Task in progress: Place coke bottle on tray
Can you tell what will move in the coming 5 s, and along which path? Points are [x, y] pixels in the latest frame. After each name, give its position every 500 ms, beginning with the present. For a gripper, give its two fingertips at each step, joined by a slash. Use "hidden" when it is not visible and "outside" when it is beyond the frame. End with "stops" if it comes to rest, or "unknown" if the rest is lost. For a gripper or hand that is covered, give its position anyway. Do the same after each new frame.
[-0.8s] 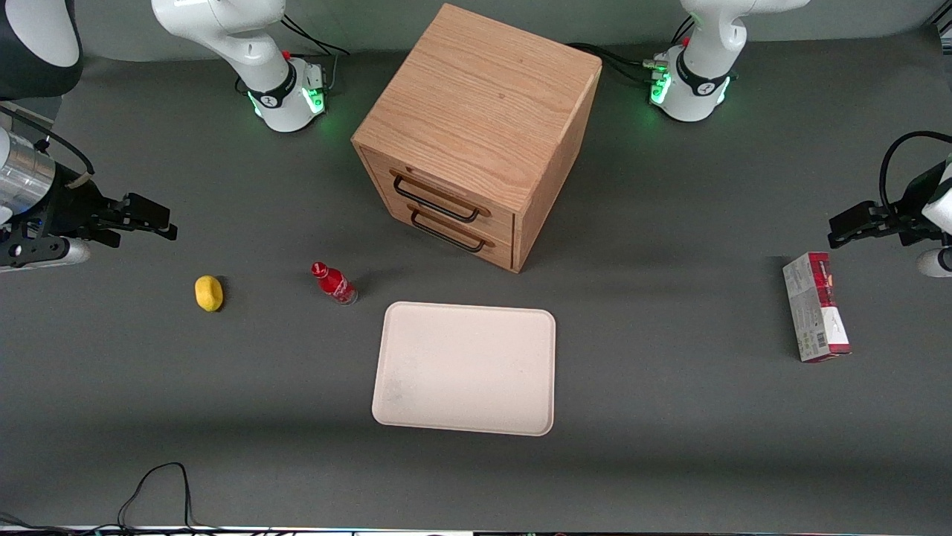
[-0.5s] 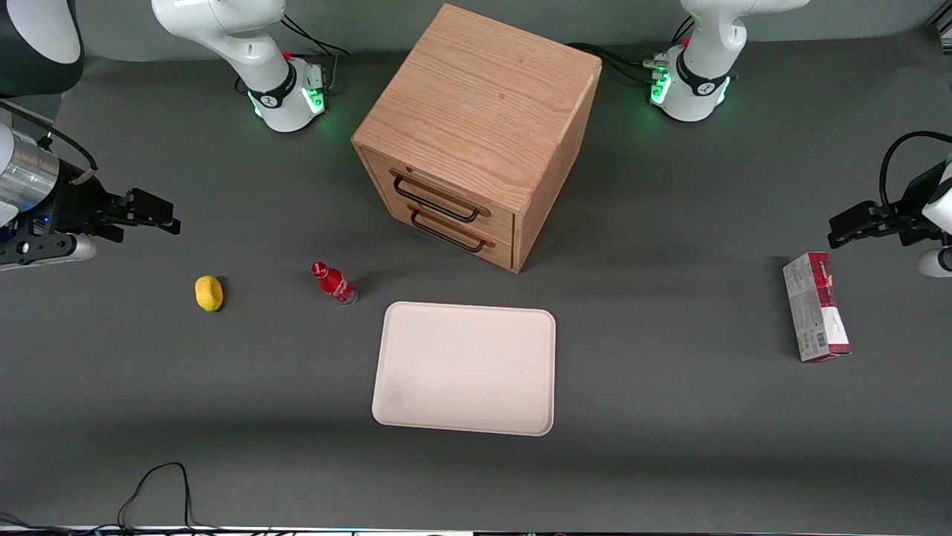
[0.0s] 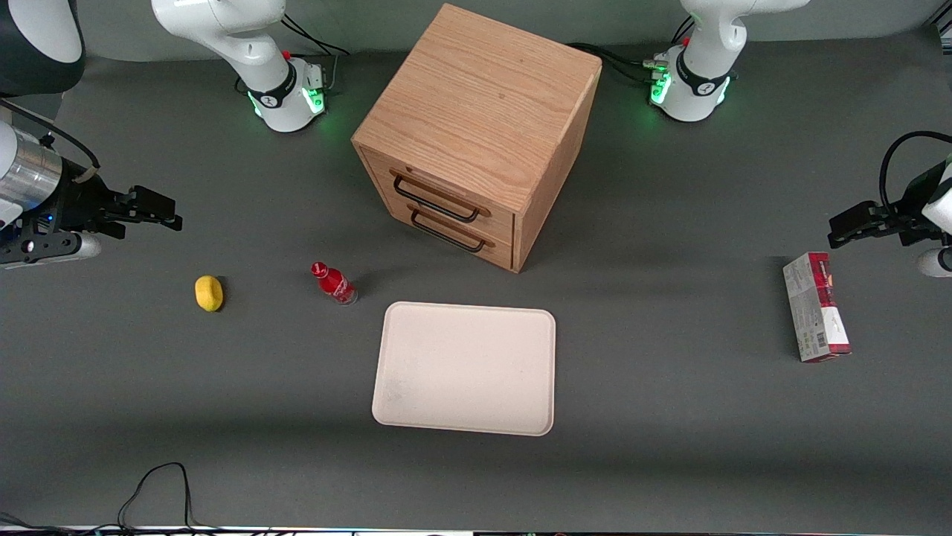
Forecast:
red coke bottle: [335, 284] [335, 284] [335, 284] [335, 284] [335, 284] [335, 284] [335, 284] [335, 284] [334, 285] [324, 281] [291, 264]
gripper: [127, 234]/[179, 226] [125, 231]/[177, 223] [202, 226]/[257, 221] [236, 218]/[291, 215] [254, 239]/[305, 238] [291, 269]/[336, 268] [306, 274]/[349, 272] [304, 274]/[346, 272] [312, 276]/[335, 275] [312, 274]/[326, 274] [260, 250]/[277, 251]

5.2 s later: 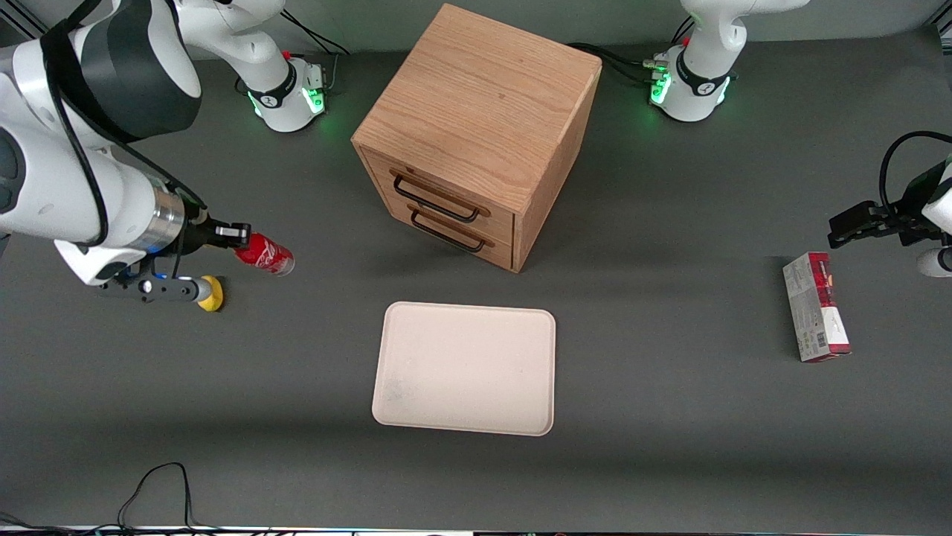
red coke bottle: [263, 253] [294, 307] [343, 372] [366, 380] [378, 383] stops
gripper: [230, 243]/[248, 244] [267, 302]/[284, 305] [321, 363]/[335, 370] [342, 369]/[356, 376] [365, 368]/[379, 374] [368, 372]/[381, 379] [371, 374]/[384, 381] [366, 372]/[390, 384] [359, 366]/[399, 386] stops

